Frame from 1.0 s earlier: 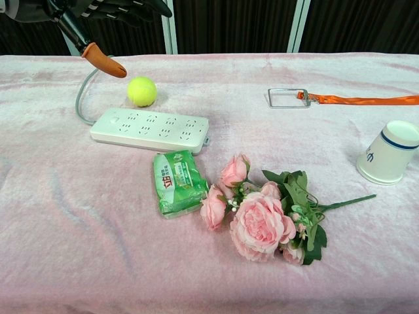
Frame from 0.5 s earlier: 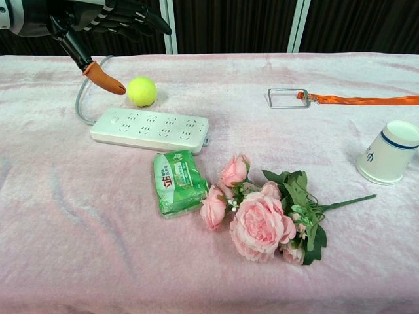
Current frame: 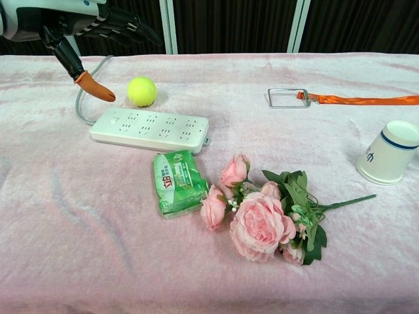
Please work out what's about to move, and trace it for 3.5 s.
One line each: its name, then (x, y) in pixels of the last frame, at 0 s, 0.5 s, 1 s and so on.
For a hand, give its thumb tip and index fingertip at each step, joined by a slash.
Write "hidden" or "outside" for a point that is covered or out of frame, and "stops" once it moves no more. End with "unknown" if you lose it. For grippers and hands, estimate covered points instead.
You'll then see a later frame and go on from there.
five-fingered robot hand: (114, 99)/(162, 44) (89, 64)/(124, 49) (72, 105)/(100, 93) (81, 122)/(108, 111) (88, 126)/(113, 116) (90, 130)/(115, 120) (89, 133)/(115, 121) (96, 78)/(119, 48)

